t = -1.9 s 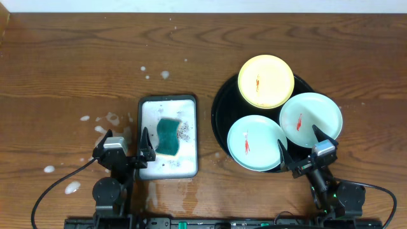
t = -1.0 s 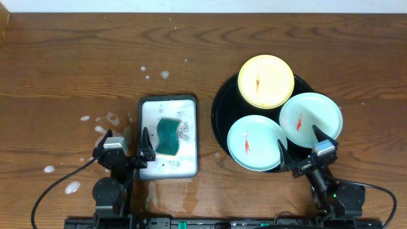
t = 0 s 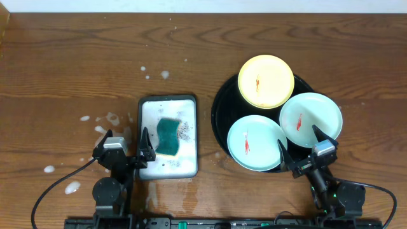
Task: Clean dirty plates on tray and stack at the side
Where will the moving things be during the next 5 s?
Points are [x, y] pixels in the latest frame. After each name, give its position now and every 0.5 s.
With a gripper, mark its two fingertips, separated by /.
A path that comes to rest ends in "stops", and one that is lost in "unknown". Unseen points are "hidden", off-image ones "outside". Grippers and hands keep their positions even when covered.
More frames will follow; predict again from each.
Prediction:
robot's left gripper: [115, 126]/[149, 127] [115, 126]/[149, 127] [115, 126]/[149, 127] [115, 126]/[149, 127] [115, 126]/[149, 127] [115, 126]/[149, 127] [115, 126]/[149, 127] [115, 126]/[149, 127] [121, 125]/[154, 128] [116, 120]/[153, 124] [133, 117]/[165, 114]
robot's right gripper: [280, 140]/[312, 127] [280, 140]/[312, 127] [280, 140]/[312, 127] [280, 140]/[312, 127] [280, 140]/[312, 127] [280, 140]/[312, 127] [280, 140]/[312, 127] [280, 140]/[312, 127] [270, 149]/[299, 130] [277, 137]/[308, 120] [271, 106]/[296, 104]

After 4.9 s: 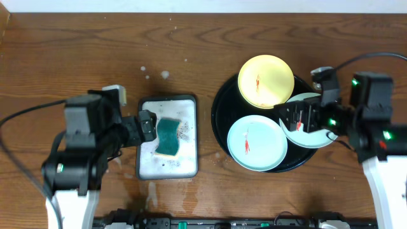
green sponge: [168, 137] [168, 137] [169, 138] [164, 142] [160, 144] [157, 146] [166, 128] [203, 126] [236, 124] [237, 130] [239, 127]
light green plate: [257, 143] [257, 143] [257, 143] [257, 143] [257, 143] [257, 143] [251, 139] [248, 135] [247, 132] stops
robot's left gripper: [127, 113]/[160, 111] [152, 133]/[176, 130] [167, 133]/[181, 131] [161, 133]/[176, 131] [159, 139]/[174, 137] [163, 142]/[165, 142] [172, 123]/[174, 123] [212, 114]/[214, 114] [243, 120]/[244, 120] [245, 130]/[247, 130] [238, 124]/[240, 124]
robot's right gripper: [275, 107]/[302, 102] [262, 124]/[281, 122] [263, 132]/[280, 129] [263, 131]/[280, 129] [267, 135]/[286, 134] [278, 143]/[295, 146] [279, 143]/[279, 143] [281, 136]/[281, 136] [274, 138]/[274, 138] stops

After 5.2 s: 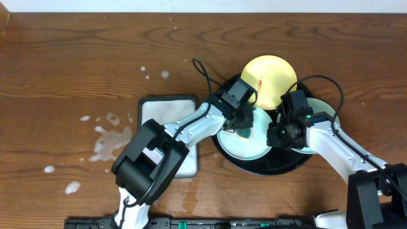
green sponge: [245, 123] [257, 134] [225, 135] [243, 127] [247, 135] [216, 128] [179, 123] [172, 137] stops
light green plate: [245, 132] [247, 134] [242, 134] [243, 132] [246, 138] [244, 137] [246, 137] [256, 135] [256, 135] [253, 135] [252, 133]
robot's left gripper: [253, 120]/[255, 120] [266, 134]/[268, 134] [226, 133]/[228, 133] [250, 124]/[253, 124] [257, 137]/[258, 137] [225, 122]/[227, 122] [176, 120]/[187, 118] [165, 125]/[183, 122] [158, 123]/[186, 118] stops
robot's right gripper: [273, 140]/[273, 140] [275, 140]/[275, 140] [272, 141]/[272, 141] [272, 140]/[272, 140] [274, 140]/[274, 140] [273, 140]/[273, 140] [274, 137]/[274, 137] [285, 127]/[285, 127] [278, 136]/[289, 136] [275, 147]/[280, 148] [276, 138]/[276, 138]

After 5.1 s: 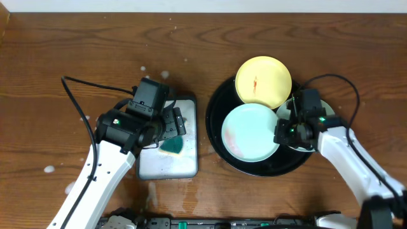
light green plate: [251, 132] [252, 122] [252, 113] [250, 114] [248, 113] [247, 113] [250, 110] [269, 105] [348, 92] [369, 110] [368, 114]
robot's right gripper: [279, 137]/[279, 137] [288, 119]/[288, 119] [279, 115]/[279, 115] [272, 116]/[272, 116] [272, 116]/[272, 116] [271, 115]/[271, 115] [280, 108]/[280, 108] [283, 105]/[283, 105] [374, 106]/[374, 106] [387, 125]/[392, 137] [336, 116]/[345, 123]

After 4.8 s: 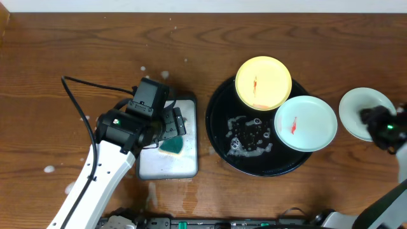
green sponge: [172, 136] [172, 136] [172, 136] [172, 136] [172, 137] [173, 138] [173, 139] [174, 139] [172, 137] [223, 121] [245, 139]
light green plate: [306, 123] [306, 123] [295, 125] [253, 135] [249, 139] stops
robot's left gripper: [159, 124]/[187, 118] [159, 124]/[187, 118] [159, 124]/[187, 118] [159, 124]/[187, 118] [157, 120]/[186, 114] [174, 133]/[183, 132] [175, 131]/[182, 131] [174, 134]/[185, 134] [179, 132]/[180, 132] [231, 116]/[233, 116] [253, 137]/[254, 137]
robot's right gripper: [361, 111]/[368, 124] [332, 124]/[339, 127] [332, 129]/[332, 129] [279, 140]/[279, 140] [276, 121]/[287, 121] [277, 126]/[289, 125] [278, 128]/[288, 127] [277, 128]/[289, 127] [280, 129]/[291, 128] [270, 131]/[279, 131] [271, 135]/[275, 135]

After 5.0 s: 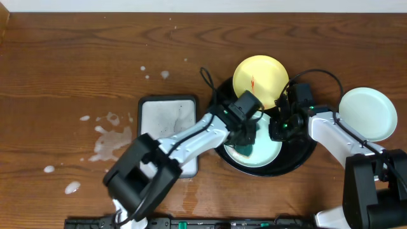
green sponge: [245, 139] [239, 138] [257, 135] [238, 137] [246, 136] [254, 135] [233, 133] [216, 129] [187, 139] [174, 144] [174, 144]
light green plate: [252, 139] [251, 138] [252, 137] [250, 136] [249, 136] [248, 136] [247, 136] [248, 136] [248, 137] [253, 134] [260, 129]
yellow plate: [261, 82] [263, 82] [263, 82] [266, 82] stops
robot's left gripper: [253, 137]/[254, 137] [245, 137]/[247, 137] [266, 134]/[268, 134] [242, 137]/[244, 137] [257, 126]/[258, 126] [258, 135]/[260, 135] [230, 131]/[232, 131] [224, 119]/[228, 119] [179, 129]/[184, 129] [168, 129]/[190, 125] [164, 129]/[190, 125]
robot's right gripper: [271, 135]/[275, 135] [280, 133]/[288, 134] [278, 136]/[278, 136] [276, 136]/[276, 136] [275, 136]/[275, 136] [275, 136]/[275, 136] [274, 137]/[274, 137] [283, 135]/[283, 135] [279, 132]/[287, 132] [273, 134]/[273, 134] [287, 124]/[287, 124]

